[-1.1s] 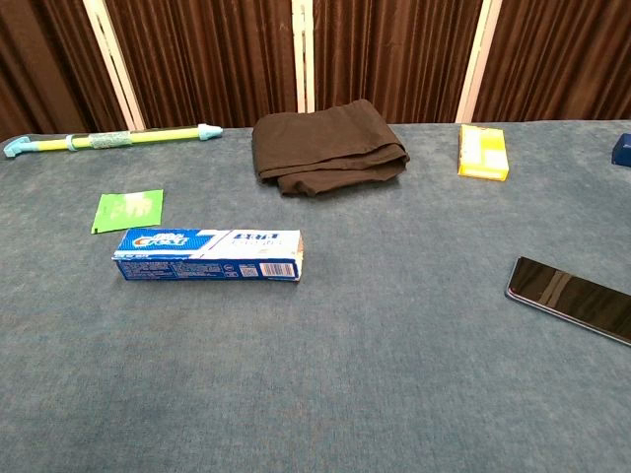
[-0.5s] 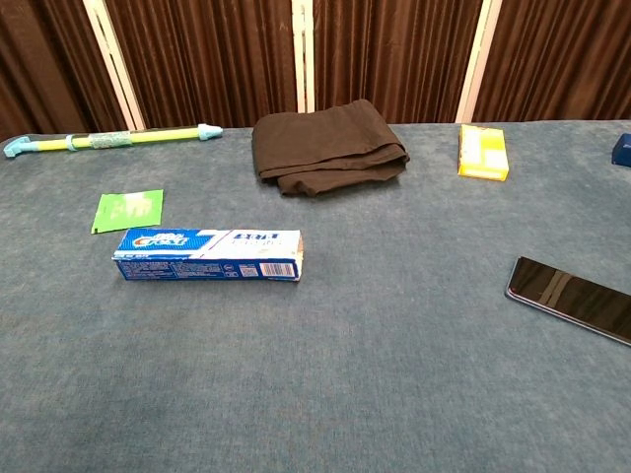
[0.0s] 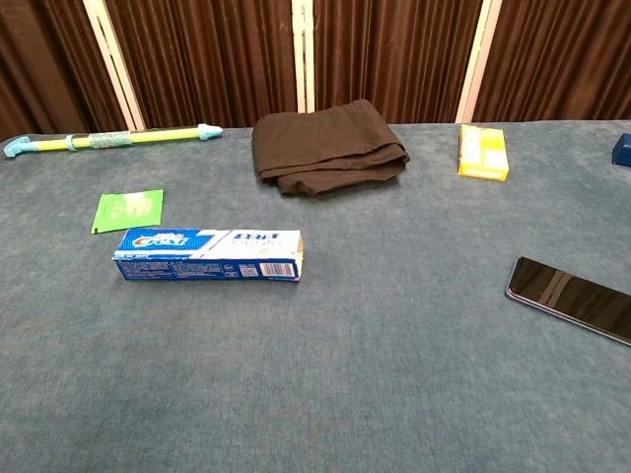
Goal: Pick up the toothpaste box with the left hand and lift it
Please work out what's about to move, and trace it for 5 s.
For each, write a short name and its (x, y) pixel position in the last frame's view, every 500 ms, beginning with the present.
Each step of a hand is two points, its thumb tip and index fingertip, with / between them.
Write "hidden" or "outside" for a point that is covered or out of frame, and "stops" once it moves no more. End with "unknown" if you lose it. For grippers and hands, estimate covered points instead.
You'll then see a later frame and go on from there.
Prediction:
blue and white toothpaste box: (208, 254) (208, 254) (208, 254) (208, 254) (208, 258) (202, 253) (180, 208) (154, 143) (155, 90) (158, 57) (160, 36)
blue and white toothpaste tube: hidden hidden hidden hidden hidden hidden hidden hidden (171, 106) (170, 73) (217, 153)
left robot hand: outside outside (83, 249)/(136, 173) (140, 268)/(182, 212) (158, 282)/(191, 233) (157, 268)/(185, 228) (133, 220)/(165, 179) (101, 142)/(143, 101) (89, 69)/(135, 36) (85, 14)/(127, 2) outside

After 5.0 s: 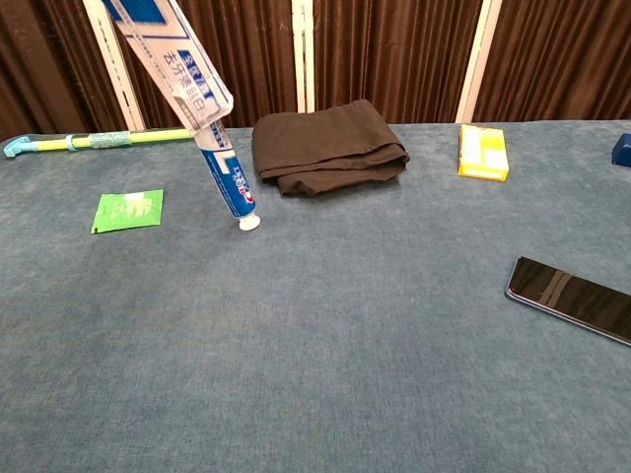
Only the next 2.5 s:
blue and white toothpaste box: (160, 34) (161, 10) (96, 75) (131, 215) (164, 270) (166, 269)
blue and white toothpaste tube: (221, 159) (226, 154) (162, 196) (141, 211) stops
left robot hand: outside outside (22, 47)/(77, 12) (74, 212)/(123, 157) (91, 255)/(148, 171) (70, 247)/(131, 142)

